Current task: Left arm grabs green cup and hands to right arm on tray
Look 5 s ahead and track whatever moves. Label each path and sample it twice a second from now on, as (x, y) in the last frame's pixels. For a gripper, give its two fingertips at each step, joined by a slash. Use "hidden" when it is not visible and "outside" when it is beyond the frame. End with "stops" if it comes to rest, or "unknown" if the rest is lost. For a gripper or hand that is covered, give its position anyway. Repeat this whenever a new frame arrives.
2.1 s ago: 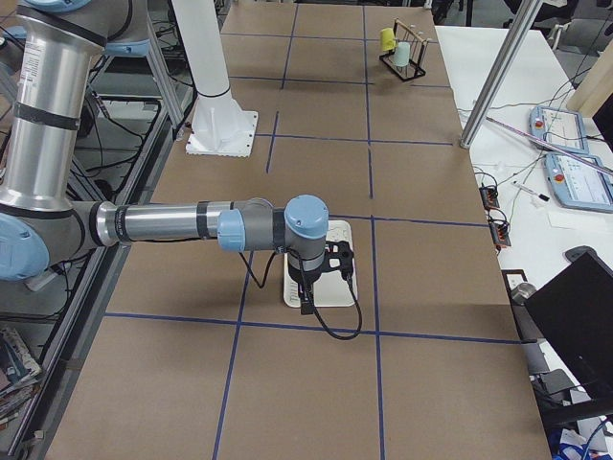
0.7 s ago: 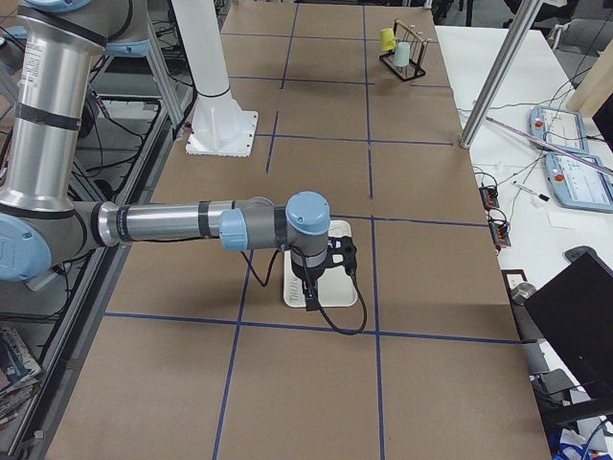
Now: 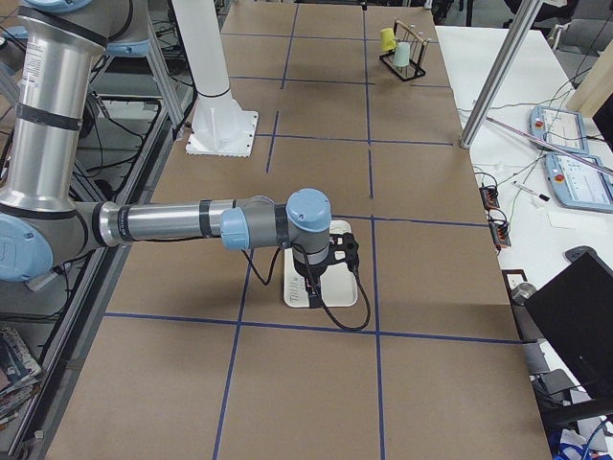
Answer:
pale green cup: (401, 54) (401, 54) (401, 54) (401, 54) (401, 54) (401, 54) (402, 52) (405, 47) (407, 43) (402, 42) (396, 42)
robot's left gripper: (376, 6)/(366, 13) (393, 17)/(384, 24) (401, 30)/(393, 40) (403, 41)/(395, 50) (403, 46)/(395, 55) (405, 49)/(397, 59) (405, 50)/(397, 59) (404, 52)/(398, 60) (409, 42)/(403, 50) (405, 21)/(400, 29) (398, 22)/(394, 30)

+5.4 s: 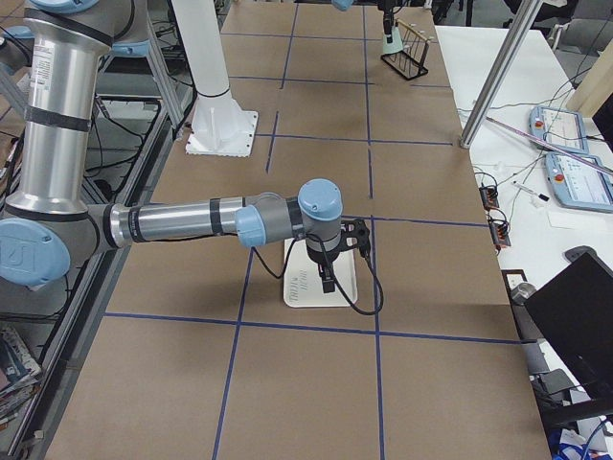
pale green cup: (392, 41) (382, 55) (363, 64) (343, 71) (326, 73) (309, 72) (299, 72) (295, 72) (291, 73) stops
robot's left gripper: (390, 43)/(389, 48) (380, 55)/(382, 57) (363, 65)/(366, 62) (344, 75)/(348, 68) (314, 81)/(317, 71) (301, 77)/(302, 64) (293, 77)/(294, 63) (291, 76)/(292, 62) stops
robot's right gripper: (327, 251)/(332, 281) (343, 204)/(345, 233) (338, 152)/(336, 180) (316, 111)/(315, 137) (297, 75)/(295, 100) (294, 65)/(293, 89) (296, 60)/(294, 83) (297, 56)/(295, 80) (297, 56)/(295, 80) (295, 58)/(293, 77) (292, 63)/(291, 72)

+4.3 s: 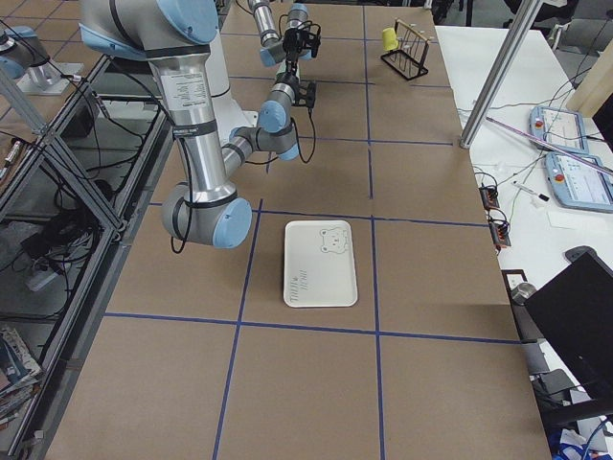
pale green cup: (288, 73) (288, 73) (288, 73) (289, 73) hidden hidden hidden (330, 161) (330, 179) (330, 213) (330, 246)
robot's left gripper: (287, 79)/(289, 65) (287, 79)/(289, 65) (287, 79)/(289, 65) (289, 79)/(292, 59) (306, 79)/(309, 61) (335, 83)/(341, 71) (355, 68)/(360, 64) (357, 54)/(357, 58) (353, 22)/(347, 30) outside/(339, 5) outside
robot's right gripper: (296, 57)/(294, 79) (293, 61)/(292, 74) (292, 64)/(291, 71) (289, 66)/(289, 67) (289, 70)/(289, 71) (305, 88)/(305, 89) (326, 120)/(326, 121) (327, 145)/(328, 145) (334, 171)/(334, 172) (333, 214)/(333, 215) (319, 244)/(319, 246)

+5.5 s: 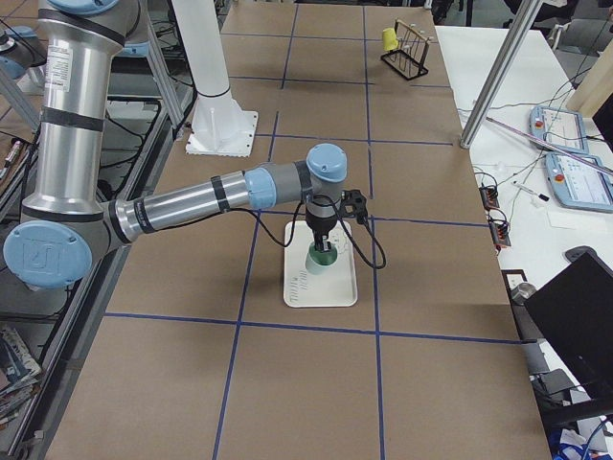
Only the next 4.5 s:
robot's right gripper: (322, 250)/(323, 251) (329, 248)/(330, 249) (328, 246)/(328, 247) (326, 248)/(326, 249) (324, 244)/(325, 254) (320, 235)/(326, 260) (312, 248)/(320, 277) (286, 277)/(291, 308) (289, 276)/(294, 307) (291, 271)/(295, 303)

